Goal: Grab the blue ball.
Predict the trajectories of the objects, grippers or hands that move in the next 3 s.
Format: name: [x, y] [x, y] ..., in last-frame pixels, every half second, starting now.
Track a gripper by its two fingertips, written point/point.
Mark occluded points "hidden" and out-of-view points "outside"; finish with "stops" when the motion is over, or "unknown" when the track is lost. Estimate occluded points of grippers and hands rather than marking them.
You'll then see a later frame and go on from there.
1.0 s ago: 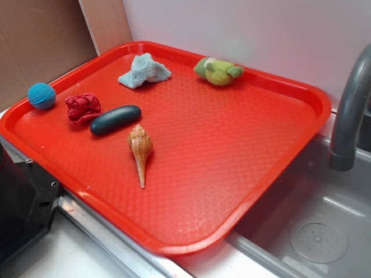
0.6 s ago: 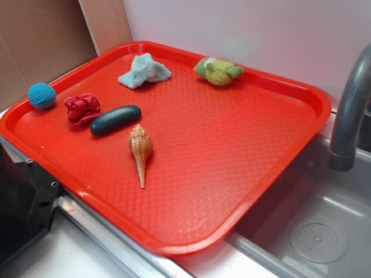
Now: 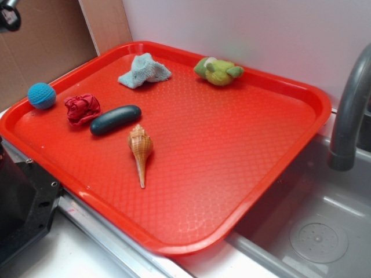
blue ball: [42, 96] [42, 96] [42, 96] [44, 97] [45, 87] [41, 53] [34, 8]
robot's right gripper: outside/[9, 33] outside/[29, 55] [17, 85]/[58, 76] [23, 100]/[63, 92] [39, 101]/[66, 97] [32, 57]/[55, 56] outside

